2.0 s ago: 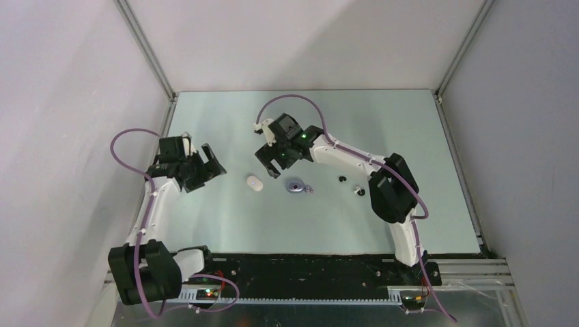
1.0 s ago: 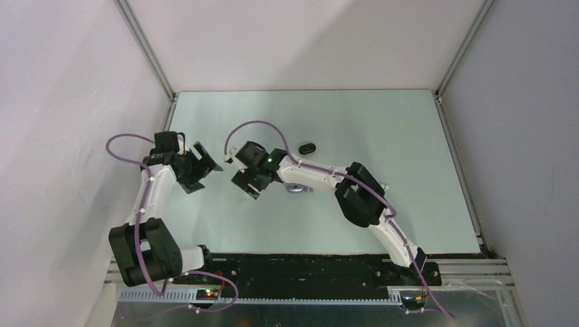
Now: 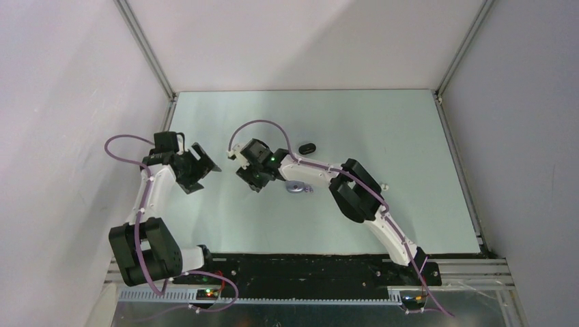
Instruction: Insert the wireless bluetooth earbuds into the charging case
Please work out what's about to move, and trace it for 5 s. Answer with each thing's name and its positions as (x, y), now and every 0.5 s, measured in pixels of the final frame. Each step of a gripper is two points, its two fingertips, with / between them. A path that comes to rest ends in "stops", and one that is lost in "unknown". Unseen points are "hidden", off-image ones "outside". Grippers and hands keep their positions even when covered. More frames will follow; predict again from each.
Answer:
robot's left gripper: (203, 185)/(219, 170) (235, 145)/(248, 137) (278, 115)/(284, 121) (283, 120)/(288, 125) (286, 122)/(289, 125) (288, 123)/(290, 125) (284, 137)/(284, 142) (284, 135)/(285, 141) (286, 136)/(286, 144) (288, 138)/(289, 147) (289, 141)/(289, 150)
robot's right gripper: (254, 187)/(260, 180) (281, 154)/(286, 145) (294, 132)/(298, 121) (291, 127)/(295, 115) (289, 129)/(293, 117) (292, 141)/(301, 113) (304, 133)/(309, 112) (290, 150)/(290, 134) (289, 142)/(290, 136) (294, 147)/(295, 141) (296, 147)/(296, 141)

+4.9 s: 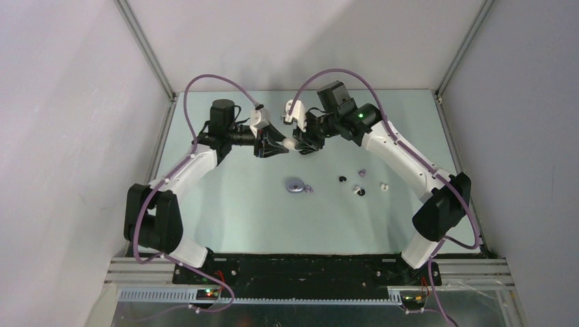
white charging case: (289, 144) (289, 144) (289, 141) (289, 138) (292, 137) (295, 135) (294, 130) (289, 127) (286, 130) stops
robot's left gripper: (289, 141)/(289, 150) (290, 141)/(290, 150) (291, 138)/(291, 147) (292, 139)/(292, 144) (292, 138)/(293, 142) (293, 138)/(293, 143) (293, 132)/(293, 137) (286, 132)/(288, 135) (282, 135)/(284, 138) stops
robot's right gripper: (295, 147)/(296, 141) (296, 147)/(297, 141) (295, 144)/(296, 138) (295, 145)/(297, 135) (296, 136)/(302, 122) (299, 128)/(306, 115) (310, 123)/(320, 107) (362, 176)/(369, 167) (376, 193)/(380, 188) (378, 194)/(382, 189) (381, 194)/(385, 189)

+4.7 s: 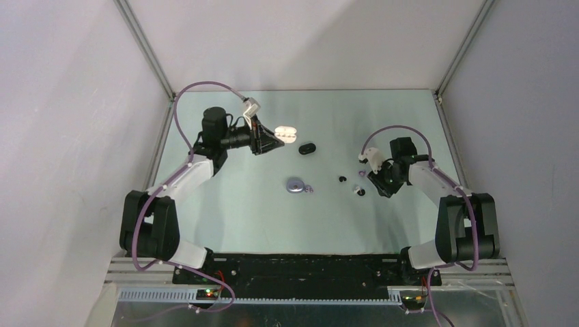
robot's right gripper: (380, 194)/(384, 189) (381, 194)/(385, 189) (381, 192)/(384, 187) (381, 187)/(384, 182) (382, 184)/(384, 181) (383, 188)/(384, 185) (384, 190)/(385, 186) (383, 187)/(385, 183) (385, 182)/(386, 181) (367, 159)/(367, 159) (313, 143)/(313, 143)

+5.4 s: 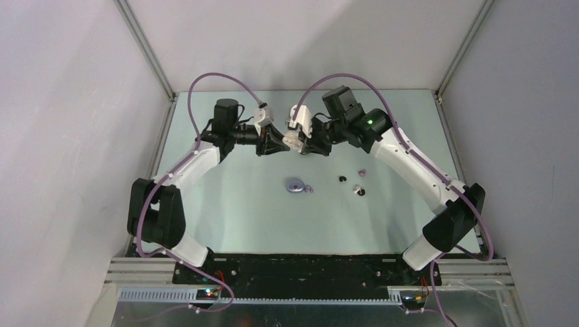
white earbud: hidden hidden (297, 147) (296, 146) (295, 146) (295, 144) (298, 140) (294, 143) (291, 141) stops
robot's left gripper: (290, 143)/(290, 148) (288, 149)/(288, 154) (289, 148)/(289, 153) (289, 147)/(289, 152) (289, 147)/(289, 152) (289, 143)/(290, 148) (289, 142)/(290, 147) (284, 146)/(285, 149) (281, 144)/(283, 147) stops
robot's right gripper: (303, 150)/(303, 150) (303, 147)/(303, 147) (300, 149)/(300, 149) (298, 148)/(298, 148) (298, 148)/(298, 148) (297, 147)/(298, 144) (307, 148)/(309, 140) (350, 173)/(351, 171) (356, 192)/(355, 189) stops

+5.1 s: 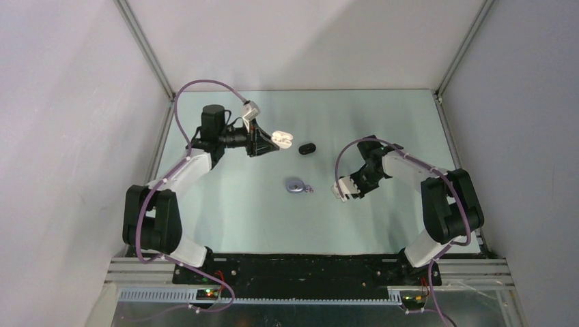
white charging case: (282, 139) (282, 139) (285, 137) (296, 141) (298, 147) (298, 148) (297, 144) (297, 141) stops
white earbud: (287, 139) (286, 139) (289, 136) (300, 139) hidden hidden hidden hidden hidden hidden hidden
robot's left gripper: (277, 143)/(279, 146) (277, 143)/(278, 146) (281, 140)/(283, 143) (292, 143)/(293, 147) (294, 149)/(294, 153) (294, 149)/(295, 153) (294, 142)/(295, 146) (296, 141)/(297, 144) stops
robot's right gripper: (359, 191)/(357, 188) (357, 186)/(357, 186) (332, 146)/(332, 146) (310, 150)/(310, 150) (296, 146)/(296, 146) (297, 148)/(297, 148) (295, 143)/(295, 143) (296, 140)/(296, 140) (299, 135)/(299, 135) stops

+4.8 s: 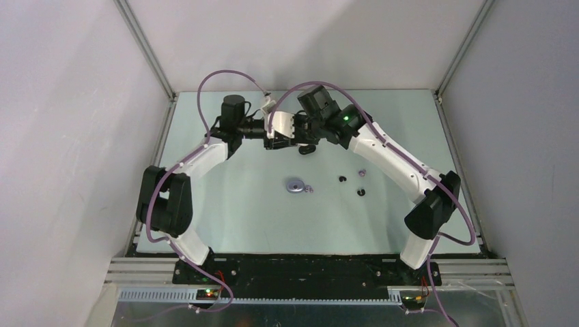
white charging case: (298, 139) hidden (298, 140) (298, 139) (298, 142) (298, 140) (298, 141) (298, 142) (294, 146) stops
robot's left gripper: (297, 139)/(298, 143) (296, 137)/(297, 141) (295, 140)/(296, 144) (295, 139)/(296, 143) (294, 142)/(295, 145) (294, 140)/(295, 144) (295, 141)/(296, 144) (296, 141)/(296, 145) (292, 146)/(292, 151) stops
robot's right gripper: (298, 135)/(298, 135) (296, 132)/(296, 132) (295, 136)/(295, 136) (295, 134)/(295, 134) (294, 137)/(294, 137) (294, 137)/(294, 133) (294, 138)/(295, 130) (308, 136)/(313, 116) (297, 150)/(300, 130) (294, 153)/(296, 136) (292, 150)/(294, 134)

